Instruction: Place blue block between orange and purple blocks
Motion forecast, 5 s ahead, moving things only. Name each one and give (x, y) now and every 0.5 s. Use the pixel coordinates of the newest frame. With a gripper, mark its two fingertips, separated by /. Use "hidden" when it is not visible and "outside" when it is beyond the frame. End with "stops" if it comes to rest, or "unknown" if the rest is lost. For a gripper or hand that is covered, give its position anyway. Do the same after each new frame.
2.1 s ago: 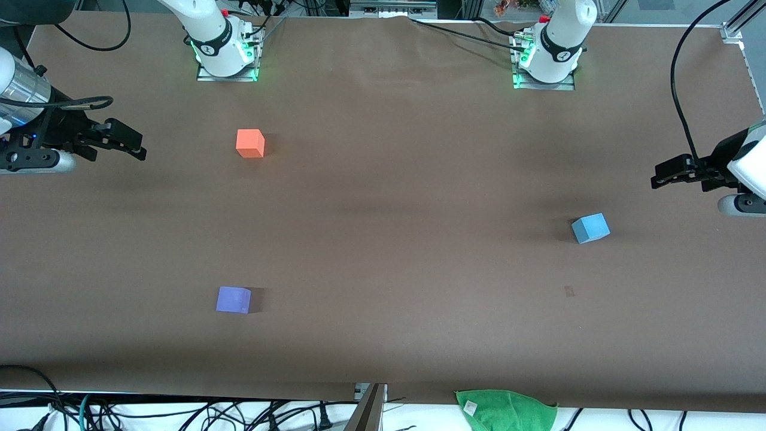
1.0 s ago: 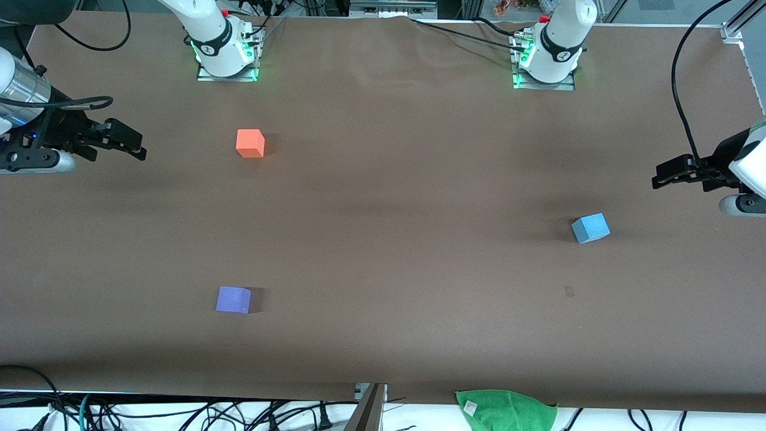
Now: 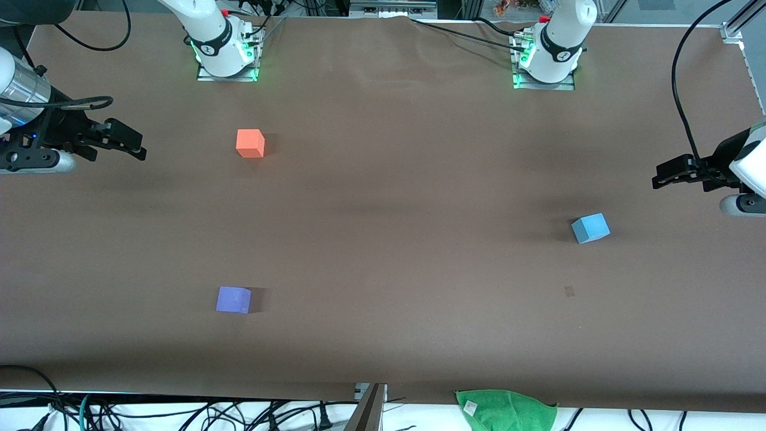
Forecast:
blue block: (591, 227) (591, 227) (591, 227) (591, 227) (591, 227) (591, 227) (591, 227) (591, 227) (588, 229) (551, 233) (505, 237)
robot's left gripper: (655, 184)/(702, 186) (655, 182)/(701, 184) (647, 182)/(691, 183) (621, 221)/(660, 219) (608, 240)/(643, 234) (594, 232)/(626, 226) (586, 228)/(616, 221) (576, 229)/(605, 221) (573, 233)/(599, 226) (579, 236)/(598, 232) (534, 248)/(556, 247)

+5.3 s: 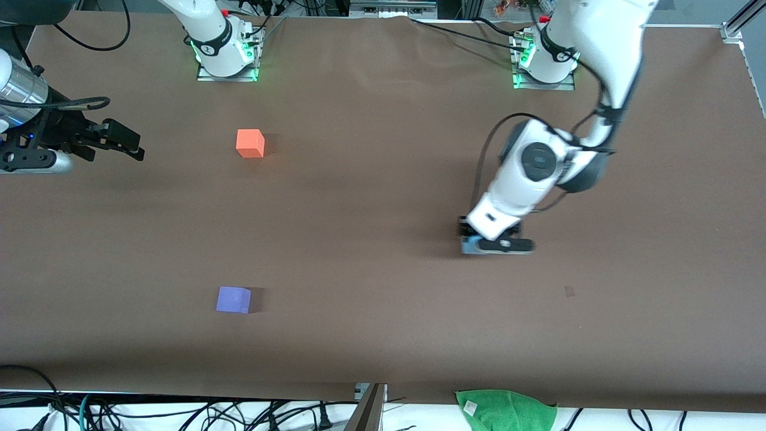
blue block: (475, 239) hidden hidden hidden (399, 233) (399, 233) (399, 233) (399, 233) (396, 234) (375, 239) (320, 241)
robot's left gripper: (461, 238)/(482, 239) (394, 229)/(414, 231) (385, 230)/(409, 232) (416, 239)/(453, 236) (546, 225)/(587, 216) (640, 173)/(686, 169) (656, 160)/(704, 158) (652, 162)/(699, 160) (657, 167)/(703, 165) stops
robot's right gripper: (95, 157)/(140, 156) (95, 157)/(140, 156) (88, 161)/(132, 162) (103, 170)/(145, 172) (185, 190)/(224, 186) (287, 197)/(323, 199) (368, 215)/(400, 220) (378, 223)/(409, 225) (382, 226)/(411, 227) (380, 233)/(399, 235) (314, 240)/(334, 242)

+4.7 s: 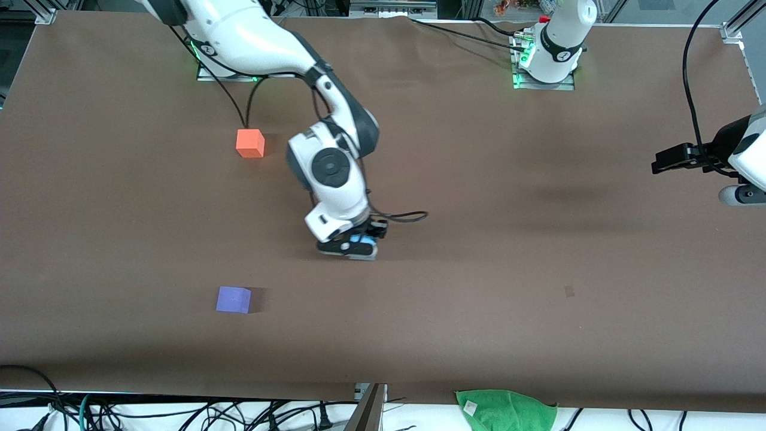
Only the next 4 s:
blue block: (364, 242) (277, 241) (264, 232) (252, 223) (244, 217) stops
robot's right gripper: (353, 237)/(372, 239) (265, 233)/(284, 234) (240, 210)/(258, 210) (231, 209)/(249, 209) (234, 211)/(251, 212) (228, 211)/(254, 213) (223, 214)/(253, 215) (186, 184)/(222, 181) (136, 157)/(177, 154)

